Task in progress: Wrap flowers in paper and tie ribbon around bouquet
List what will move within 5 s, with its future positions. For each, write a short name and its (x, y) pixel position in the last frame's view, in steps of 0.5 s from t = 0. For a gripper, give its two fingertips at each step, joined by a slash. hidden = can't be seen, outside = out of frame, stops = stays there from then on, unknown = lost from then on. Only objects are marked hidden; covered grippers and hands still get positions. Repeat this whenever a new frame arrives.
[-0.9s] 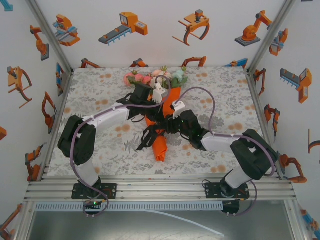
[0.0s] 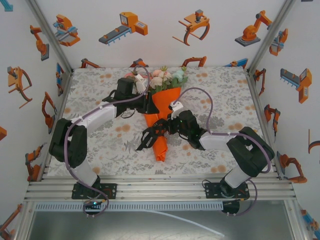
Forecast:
robot's left gripper: (156, 103)/(160, 104) (160, 111)/(164, 113) (157, 113)/(162, 115) (152, 109)/(157, 110) (152, 102)/(157, 103) (158, 110)/(163, 112) (160, 113)/(164, 115) (162, 119)/(164, 120) (160, 110)/(160, 110) (162, 110)/(162, 110) (162, 109)/(163, 109)
robot's right gripper: (164, 117)/(164, 117) (164, 117)/(164, 117) (163, 117)/(163, 117) (163, 117)/(163, 117) (163, 117)/(163, 117) (163, 117)/(163, 117) (163, 117)/(163, 117) (163, 117)/(163, 117) (164, 118)/(170, 115) (163, 106)/(169, 105) (163, 110)/(164, 109)

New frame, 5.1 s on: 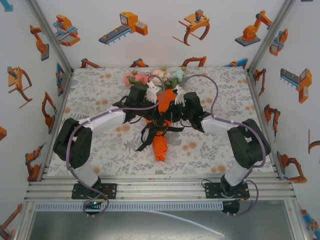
robot's left gripper: (162, 109)/(163, 109) (138, 106)/(147, 107) (137, 130)/(145, 128) (133, 124)/(133, 124) (118, 117)/(118, 117) (113, 126)/(113, 126) (111, 125)/(111, 125) (109, 124)/(109, 124) (108, 124)/(108, 124) (98, 110)/(111, 105) (83, 122)/(100, 118)
robot's right gripper: (163, 109)/(163, 109) (165, 105)/(165, 105) (165, 105)/(165, 105) (174, 107)/(174, 107) (189, 117)/(189, 117) (197, 125)/(197, 125) (201, 127)/(201, 127) (206, 128)/(206, 128) (210, 130)/(210, 130) (213, 107)/(225, 113) (221, 114)/(238, 119)

